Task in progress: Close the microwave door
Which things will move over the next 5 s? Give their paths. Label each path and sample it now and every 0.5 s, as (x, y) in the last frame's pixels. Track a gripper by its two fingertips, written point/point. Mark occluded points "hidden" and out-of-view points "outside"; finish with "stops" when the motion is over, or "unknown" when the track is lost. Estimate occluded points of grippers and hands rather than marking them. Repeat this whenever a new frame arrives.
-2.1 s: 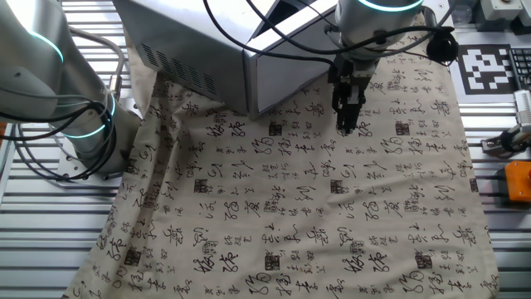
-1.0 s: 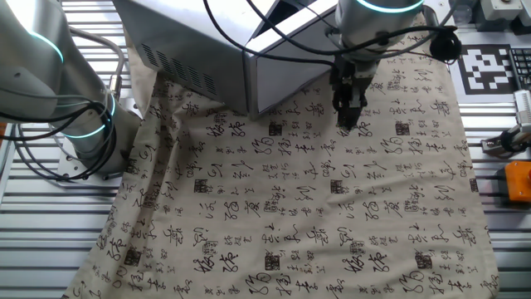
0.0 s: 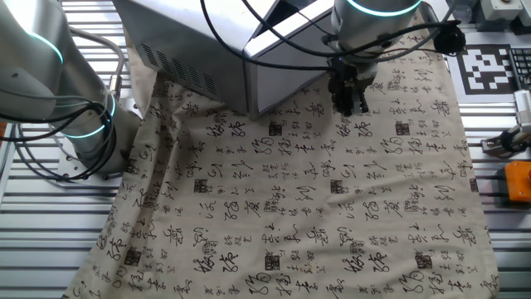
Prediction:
gripper: (338, 108)/(338, 108) (338, 108)/(338, 108) (338, 108)/(338, 108) (340, 104)/(340, 104) (346, 94)/(346, 94) (344, 94)/(344, 94) (344, 94)/(344, 94) (346, 94)/(346, 94) (347, 74)/(347, 74) (343, 51)/(343, 51) (339, 43)/(339, 43)

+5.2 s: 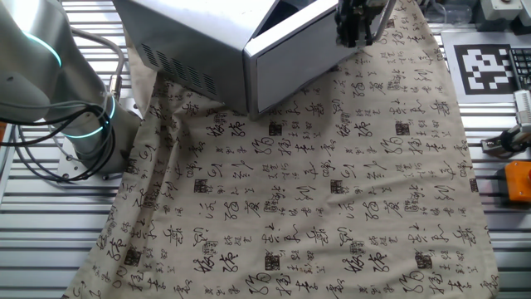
gripper: (340, 43)/(340, 43) (338, 44)/(338, 44) (340, 44)/(340, 44) (340, 44)/(340, 44) (340, 44)/(340, 44) (339, 44)/(339, 44) (340, 44)/(340, 44) (369, 33)/(369, 33) (387, 14)/(387, 14) (388, 3)/(388, 3) outside

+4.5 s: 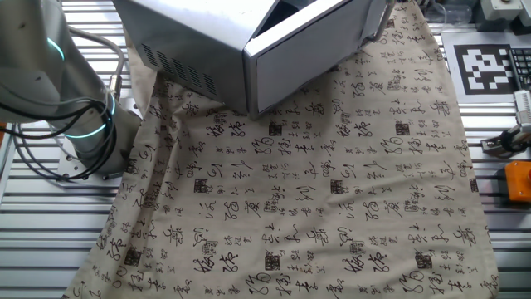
silver microwave door: (311, 46) (311, 46) (308, 44) (304, 43) (301, 42) (301, 42) (301, 42) (300, 41) (293, 39) (286, 37) (283, 37)
gripper: (388, 3)/(388, 3) outside outside outside outside outside outside outside outside outside outside

